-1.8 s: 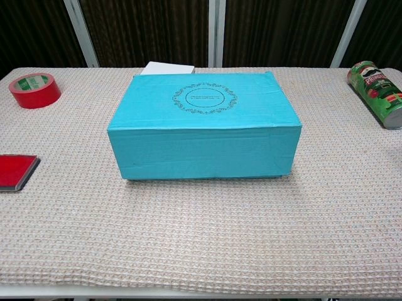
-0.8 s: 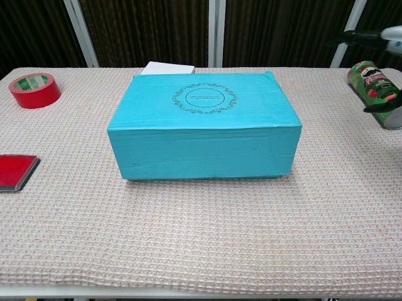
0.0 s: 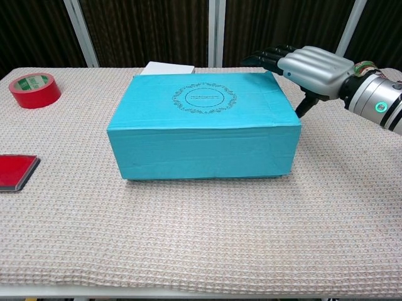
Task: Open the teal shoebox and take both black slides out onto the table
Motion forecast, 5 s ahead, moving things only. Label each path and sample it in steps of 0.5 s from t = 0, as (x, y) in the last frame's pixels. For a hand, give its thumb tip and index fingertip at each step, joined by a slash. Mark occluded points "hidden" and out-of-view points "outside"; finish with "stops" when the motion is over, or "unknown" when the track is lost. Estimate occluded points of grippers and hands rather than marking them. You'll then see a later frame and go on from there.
teal shoebox: (204, 125) (190, 121) (181, 110) (181, 98) (183, 106) (182, 117) (182, 118) (182, 118) (182, 118) (189, 121) (195, 124)
black slide sandal: hidden hidden hidden (188, 134) (189, 133) (190, 133) (190, 134) (190, 134) (190, 134) (184, 102) (205, 67)
black slide sandal: hidden hidden hidden (182, 116) (183, 115) (184, 115) (184, 116) (184, 116) (184, 116) (186, 122) (187, 126)
right robot hand: (290, 120)/(241, 62) (284, 112)/(251, 59) (274, 85)/(263, 62) (257, 40)/(271, 59) (247, 23)/(271, 45) outside (240, 117)/(216, 84) (222, 143)/(197, 113) (214, 147)/(193, 114) (216, 100)/(193, 69) (244, 52)/(220, 26)

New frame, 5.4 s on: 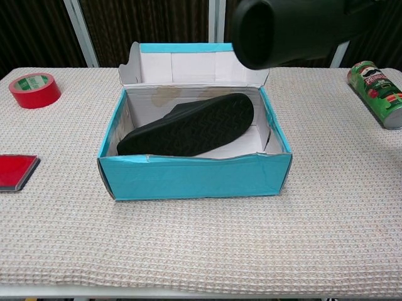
black slide sandal: (311, 25) (343, 81) (335, 122) (337, 152) stops
black slide sandal: (187, 126) (187, 126) (187, 126) (187, 126) (187, 126) (187, 126) (187, 125) (182, 98) (139, 45) (46, 67) (45, 116)
right robot hand: (347, 9)/(327, 0) (371, 64)/(336, 49) (379, 83)/(332, 50) (401, 88)/(376, 49) (401, 88)/(387, 46) outside outside outside outside outside outside
left robot hand: outside outside outside (57, 96)/(67, 49) (143, 131)/(173, 82) (166, 145)/(188, 98) (174, 144)/(190, 104) (169, 106)/(183, 70) (119, 54)/(129, 9) (24, 71)/(32, 32) (31, 120)/(38, 75)

